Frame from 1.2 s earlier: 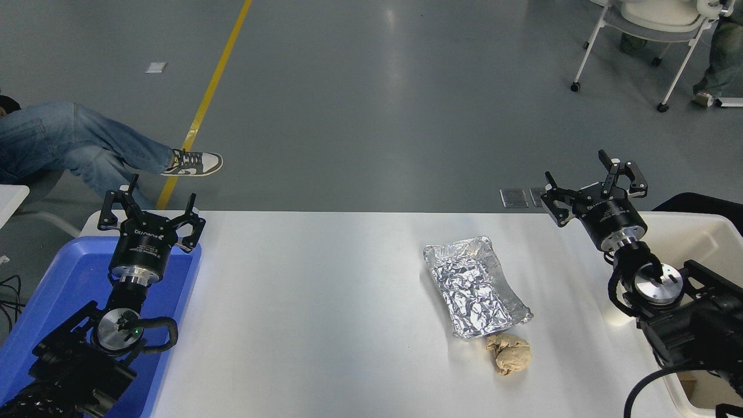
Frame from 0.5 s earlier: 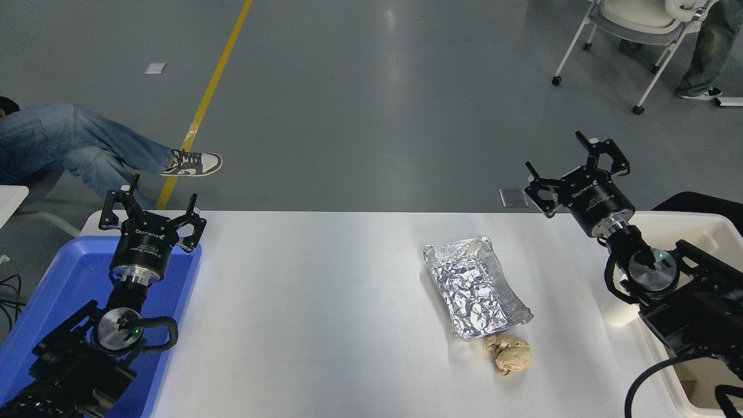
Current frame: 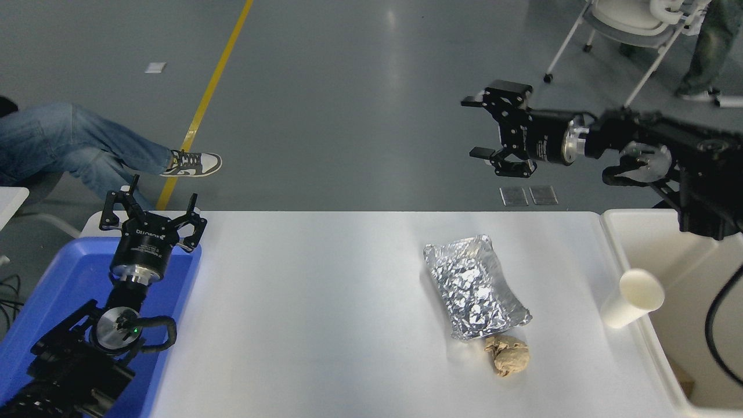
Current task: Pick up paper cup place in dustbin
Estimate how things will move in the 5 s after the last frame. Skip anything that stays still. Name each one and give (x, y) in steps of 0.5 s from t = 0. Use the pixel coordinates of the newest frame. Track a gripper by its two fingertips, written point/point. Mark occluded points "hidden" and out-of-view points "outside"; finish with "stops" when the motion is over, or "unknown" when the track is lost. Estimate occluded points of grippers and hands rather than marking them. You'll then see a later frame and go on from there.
white paper cup: (633, 298) (633, 298) (633, 298) (633, 298) (633, 298) (633, 298) (633, 298) (632, 297) (642, 282) (653, 238) (672, 189)
right gripper: (471, 153)/(463, 102) (474, 205)/(525, 209) (465, 259)/(529, 257) (482, 266)/(551, 267) (559, 259)/(624, 255) (640, 263)/(698, 260) (642, 288)/(680, 293) (644, 288)/(655, 295) (646, 273)/(658, 278) (662, 225)/(671, 233) (687, 171)/(694, 184)

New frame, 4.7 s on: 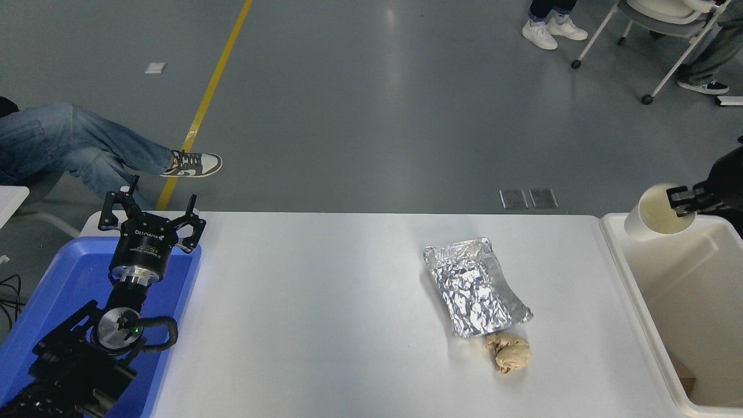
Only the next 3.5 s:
white paper cup: (658, 212) (681, 173) hidden hidden (728, 305) hidden hidden hidden
right gripper: (671, 199)/(679, 209) (698, 152)/(705, 168) outside outside (730, 299)/(741, 310) (696, 304)/(736, 339) (639, 216)/(694, 231) (502, 211)/(562, 214)

